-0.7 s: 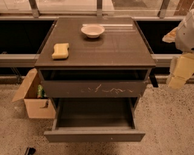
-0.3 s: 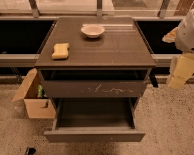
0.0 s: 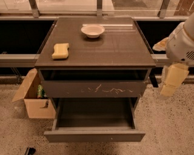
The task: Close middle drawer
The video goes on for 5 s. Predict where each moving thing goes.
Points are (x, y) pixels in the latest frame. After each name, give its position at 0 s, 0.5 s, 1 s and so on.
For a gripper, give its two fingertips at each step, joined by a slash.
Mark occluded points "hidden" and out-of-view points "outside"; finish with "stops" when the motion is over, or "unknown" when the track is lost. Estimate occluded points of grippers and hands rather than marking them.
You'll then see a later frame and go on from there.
robot gripper: (153, 48)/(162, 97) (129, 74)/(140, 121) (114, 91)/(125, 138) (111, 95)/(124, 140) (110, 108)/(121, 142) (111, 126)/(117, 144) (111, 144)/(112, 146) (111, 144)/(112, 147) (113, 144)/(114, 147) (115, 143)/(116, 146) (115, 142)/(117, 145)

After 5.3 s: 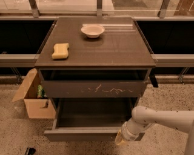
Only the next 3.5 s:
gray drawer: (95, 119) (95, 117) (94, 114) (94, 111) (94, 108) (94, 108) (94, 107) (94, 106)
robot gripper: (116, 141)/(117, 144) (115, 135)/(120, 149) (115, 130)/(120, 147) (116, 126)/(120, 141) (117, 122)/(120, 135) (119, 122)/(120, 125) (120, 116)/(123, 129) (122, 112)/(125, 134)

